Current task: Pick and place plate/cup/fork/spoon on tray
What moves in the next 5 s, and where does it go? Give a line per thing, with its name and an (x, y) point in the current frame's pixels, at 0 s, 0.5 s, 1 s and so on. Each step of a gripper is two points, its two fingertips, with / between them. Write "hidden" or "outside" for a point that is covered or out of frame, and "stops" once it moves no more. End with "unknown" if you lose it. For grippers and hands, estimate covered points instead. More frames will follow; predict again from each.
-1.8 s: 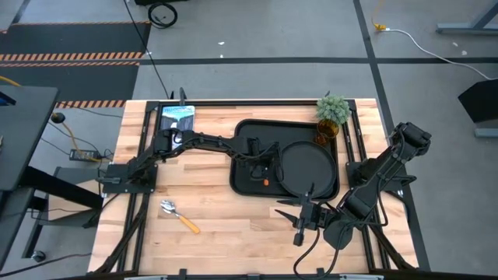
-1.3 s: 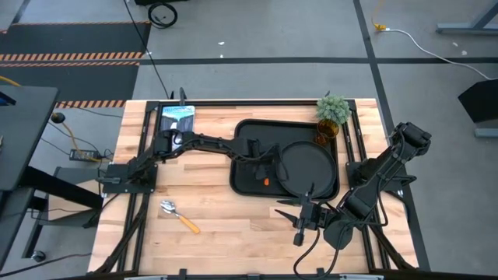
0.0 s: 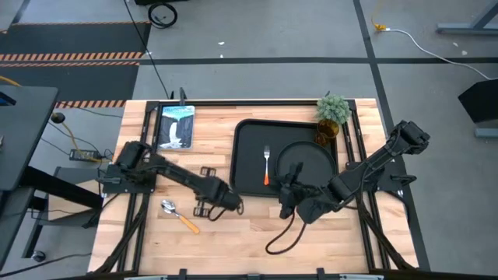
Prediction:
spoon with light orange handle: (180, 216) (180, 216) (180, 216) hidden hidden (190, 212) (211, 184) (233, 166) (242, 163) (247, 164) (251, 165)
left gripper: (208, 196)/(212, 205) (194, 209)/(201, 210) (181, 222)/(190, 214) (180, 223)/(187, 217) (183, 221)/(187, 217) (191, 219)/(195, 215) (210, 191)/(215, 190) (231, 172)/(235, 172) (239, 169)/(244, 169) (245, 169)/(249, 169) (248, 169)/(254, 169)
right gripper: (267, 185)/(270, 178) (264, 188)/(267, 180) (261, 190)/(264, 182) (260, 191)/(261, 184) (258, 191)/(260, 184) (258, 192)/(259, 185) (261, 200)/(262, 197) (268, 205)/(270, 205) (270, 208)/(271, 205) stops

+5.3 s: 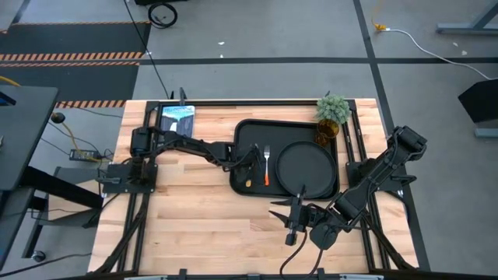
left gripper: (247, 169)/(256, 169) (241, 164)/(251, 167) (217, 168)/(221, 176) (203, 169)/(204, 178) (206, 172)/(206, 180) (204, 167)/(204, 174) (196, 154)/(198, 160) (190, 149)/(192, 156) (192, 156)/(192, 162) (193, 158)/(193, 165) (195, 159)/(195, 166)
right gripper: (268, 211)/(270, 202) (270, 209)/(271, 202) (279, 196)/(281, 189) (278, 184)/(280, 179) (280, 173)/(282, 169) (287, 163)/(289, 161) (299, 159)/(300, 158) (305, 161)/(306, 160) (309, 165)/(310, 163) (308, 167)/(309, 165) (307, 169)/(308, 167)

